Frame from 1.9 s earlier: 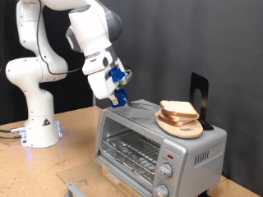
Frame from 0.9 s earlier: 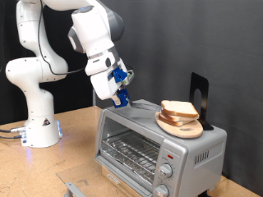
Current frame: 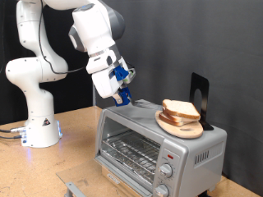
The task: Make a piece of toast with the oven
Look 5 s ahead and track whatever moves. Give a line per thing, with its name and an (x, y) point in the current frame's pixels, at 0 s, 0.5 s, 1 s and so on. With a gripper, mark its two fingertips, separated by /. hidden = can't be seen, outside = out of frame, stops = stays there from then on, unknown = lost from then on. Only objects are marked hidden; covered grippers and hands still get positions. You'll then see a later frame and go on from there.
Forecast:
white bread slice: (181, 109) (182, 109) (184, 109) (184, 109) (184, 109) (184, 109) (184, 108) (182, 106) (182, 106) (183, 104) (179, 99)
spatula with blue grip block: (132, 98) (134, 98) (135, 97) (137, 101) (141, 102) (147, 102) (153, 102) (153, 102) (154, 101) (158, 100) (153, 96)
gripper: (121, 102)/(125, 96) (123, 101)/(127, 96) (125, 101)/(129, 96) (126, 105)/(130, 99) (131, 106)/(135, 100) (139, 106)/(142, 100) (147, 105)/(149, 99) (146, 106)/(147, 100) (147, 105)/(149, 98) (151, 103)/(153, 97) (146, 101)/(148, 95)

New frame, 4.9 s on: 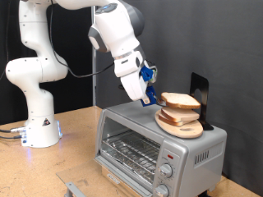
white bread slice: (180, 100) (171, 94) (160, 91) (149, 86) (126, 86) (105, 89) (95, 106) (87, 133) (89, 143) (92, 147) (101, 149)
spatula with blue grip block: (155, 98) (147, 92) (136, 89) (125, 86) (101, 85) (80, 88) (69, 104) (61, 127) (63, 138) (65, 143) (73, 147)
gripper: (148, 102)/(149, 95) (139, 96)/(141, 89) (131, 94)/(132, 87) (117, 90)/(118, 83) (91, 91)/(95, 84) (73, 90)/(78, 83) (61, 106)/(67, 100) (51, 135)/(58, 128) (51, 150)/(58, 142) (57, 146)/(61, 139) (62, 153)/(66, 145)

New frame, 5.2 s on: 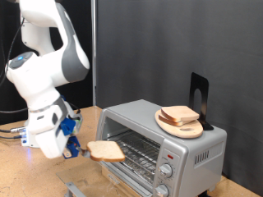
white bread slice: (106, 151) (122, 153) (131, 150) (128, 149) (125, 148) (125, 148) (130, 146) (136, 145) stops
spatula with blue grip block: (78, 149) (97, 150) (107, 149) (98, 147) (89, 145) (85, 143) (90, 141) (97, 140) (97, 140) (87, 142) (82, 140)
gripper: (69, 154)/(72, 146) (88, 155)/(90, 148) (100, 154)/(101, 147) (96, 151)/(97, 144) (82, 150)/(83, 144) (78, 148)/(79, 142) (82, 146)/(84, 140) (90, 144)/(91, 139) (90, 145)/(92, 139) (79, 147)/(81, 141) (72, 146)/(75, 139)

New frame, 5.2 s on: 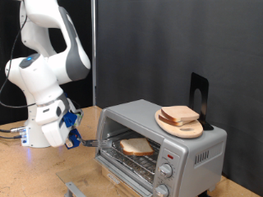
spatula with blue grip block: (81, 139) (77, 122) (74, 106) (92, 92) (115, 80) (137, 75) (139, 84) (139, 94) (141, 100) (141, 102) (141, 103)
gripper: (72, 145)/(74, 138) (65, 126)/(68, 120) (61, 111)/(65, 105) (85, 99)/(86, 94) (111, 86)/(110, 82) (134, 78)/(132, 74) (135, 88)/(132, 84) (136, 99)/(133, 95) (136, 104)/(134, 99) (138, 106)/(133, 98) (138, 107)/(133, 101)

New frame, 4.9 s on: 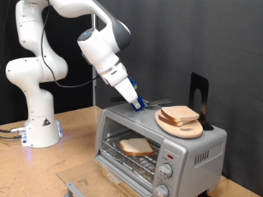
gripper: (138, 107)/(133, 100) (138, 106)/(133, 101) (139, 97)/(134, 93) (138, 89)/(133, 84) (122, 83)/(116, 77) (111, 83)/(104, 76) (87, 87)/(83, 78) (81, 90)/(77, 73) (69, 95)/(66, 73) (55, 101)/(56, 76) (32, 114)/(35, 87)

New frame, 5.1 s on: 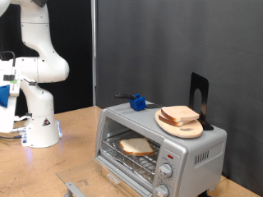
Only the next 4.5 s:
glass oven door with handle: (100, 188) (100, 188) (100, 188) (100, 188) (100, 188) (100, 188) (100, 188) (102, 177) (108, 164) (118, 153)
gripper: (32, 114)/(35, 87) (30, 131)/(36, 104) (11, 158)/(22, 131) outside/(13, 160) (26, 194)/(36, 167) (52, 188)/(61, 163) (63, 182)/(71, 159) (72, 163)/(75, 139) (78, 144)/(78, 119) (93, 128)/(91, 104)

